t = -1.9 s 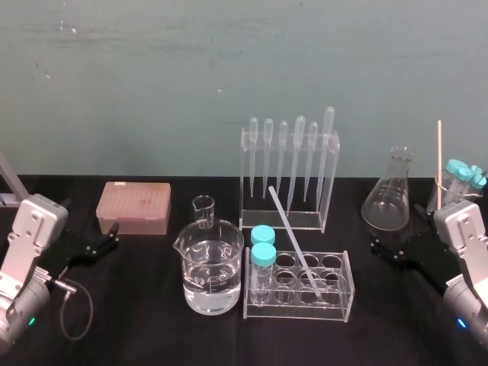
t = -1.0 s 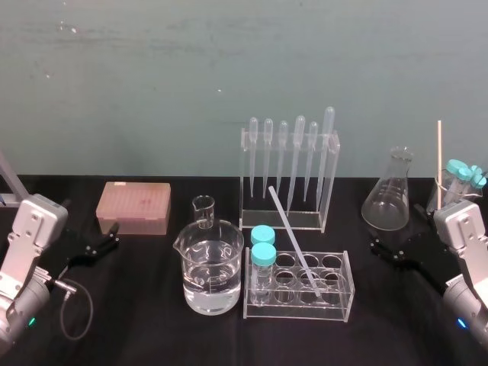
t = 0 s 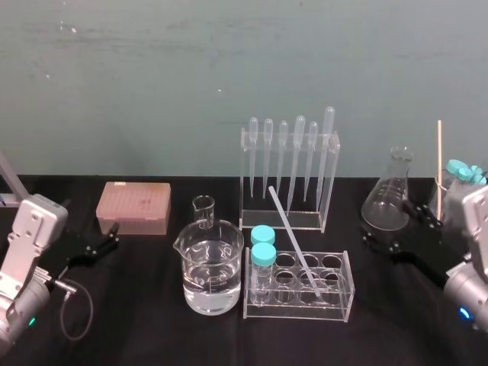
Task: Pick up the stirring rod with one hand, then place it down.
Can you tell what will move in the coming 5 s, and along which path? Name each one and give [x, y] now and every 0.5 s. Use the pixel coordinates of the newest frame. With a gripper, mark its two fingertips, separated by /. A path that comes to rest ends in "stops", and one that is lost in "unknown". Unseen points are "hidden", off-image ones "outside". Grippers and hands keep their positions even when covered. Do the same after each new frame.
translucent white stirring rod: [295, 242] [295, 242] [295, 242] [295, 242] [295, 242] [295, 242] [295, 241] [295, 222] [305, 194] [322, 158] [329, 155]
robot's right gripper: [361, 223]/[400, 203] [298, 208]/[329, 183] [255, 207]/[282, 180] [246, 217]/[272, 191] [249, 218]/[275, 192] [253, 212]/[270, 196] [262, 206]/[266, 202] [267, 189]/[269, 187] [287, 148]/[290, 145] [308, 105]/[311, 102] [314, 110]/[317, 107]

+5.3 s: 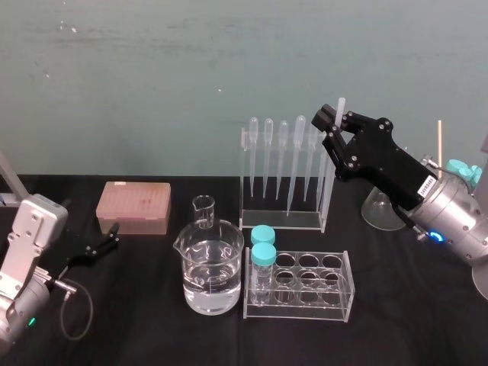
translucent white stirring rod: [332, 159] [331, 162] [330, 165] [329, 167] [328, 169] [327, 171] [324, 188] [318, 204] [311, 214] [308, 222] [307, 228]
robot's right gripper: [316, 113]/[319, 109] [314, 117]/[317, 114] [314, 119]/[317, 116] [313, 123]/[316, 120] [311, 125]/[314, 122] [310, 126]/[313, 123] [309, 141]/[312, 138] [301, 162]/[303, 159] [293, 173]/[296, 171] [291, 187]/[293, 185] [293, 196]/[296, 194]

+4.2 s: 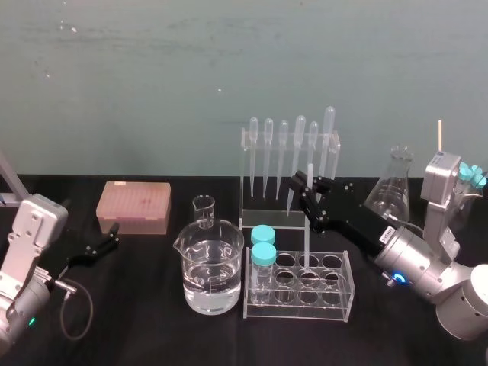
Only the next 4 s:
translucent white stirring rod: [308, 218] [307, 225] [306, 231] [301, 238] [302, 235] stops
robot's right gripper: [291, 178]/[293, 175] [292, 193]/[295, 191] [293, 196]/[296, 194] [286, 198]/[298, 189] [279, 203]/[304, 183] [292, 216]/[322, 194] [355, 225]/[392, 208] [375, 215]/[416, 206] [376, 215]/[417, 205]

